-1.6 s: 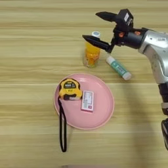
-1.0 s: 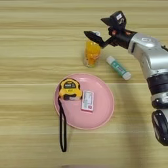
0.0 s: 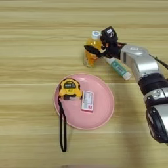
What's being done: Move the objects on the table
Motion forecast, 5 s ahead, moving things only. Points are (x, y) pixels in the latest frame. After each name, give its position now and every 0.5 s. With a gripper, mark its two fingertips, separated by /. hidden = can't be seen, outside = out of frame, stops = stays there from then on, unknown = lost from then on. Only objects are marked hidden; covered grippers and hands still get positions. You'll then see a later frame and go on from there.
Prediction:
orange juice bottle: (92, 50) (93, 47) (95, 44) (101, 43) (113, 51) (121, 64) (122, 74) (123, 79) (124, 80) stops
black robot gripper: (84, 46)/(99, 36) (85, 44)/(98, 35) (86, 41)/(97, 33) (92, 42)/(101, 31) (104, 52)/(111, 37) (113, 65)/(118, 49) (115, 75)/(119, 59) (115, 80)/(119, 64) (117, 75)/(122, 54) (110, 67)/(116, 41) (96, 61)/(104, 29)

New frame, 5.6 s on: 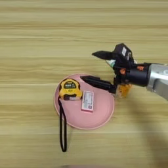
small white and red box: (87, 101) (87, 101) (87, 101) (87, 101) (87, 102) (87, 102) (86, 102) (85, 101) (85, 84) (90, 62) (119, 31)
pink plate: (84, 101) (84, 101) (84, 101) (84, 101) (84, 101) (84, 101) (83, 101) (83, 102) (82, 103) (81, 104) (81, 104)
black robot gripper: (80, 77)/(92, 54) (79, 98)/(91, 78) (80, 103)/(91, 84) (80, 108)/(91, 89) (81, 111)/(90, 91) (81, 113)/(90, 92) (80, 111)/(90, 92) (80, 109)/(89, 92) (79, 93)/(90, 74) (84, 72)/(96, 52) (112, 40)/(127, 23)

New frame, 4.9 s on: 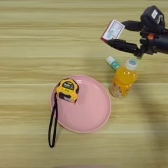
small white and red box: (113, 32) (143, 26) (142, 40) (141, 54) (140, 67) (138, 72) stops
green and white glue stick: (119, 68) (119, 68) (119, 68) (119, 68) (119, 68) (118, 68) (117, 69) (115, 70) (114, 71) stops
black robot gripper: (106, 41)/(120, 24) (134, 32)/(151, 20) (134, 45)/(150, 35) (134, 58)/(148, 50) (134, 70)/(146, 63) (132, 76)/(144, 69) (131, 74)/(145, 66) (130, 55)/(146, 45) (129, 37)/(147, 25) (123, 30)/(139, 13) (118, 56)/(126, 36)

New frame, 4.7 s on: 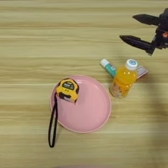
orange juice bottle: (124, 80) (124, 80) (124, 79) (123, 77) (119, 66) (114, 56) (100, 53) (86, 53) (79, 52) (76, 50) (77, 50)
black robot gripper: (120, 36)/(132, 17) (117, 69)/(123, 49) (117, 75)/(122, 58) (116, 78)/(121, 63) (110, 68)/(117, 53) (105, 57)/(113, 44) (91, 53)/(101, 42) (77, 52)/(87, 43) (70, 51)/(81, 42) (67, 50)/(79, 40) (66, 48)/(81, 36)

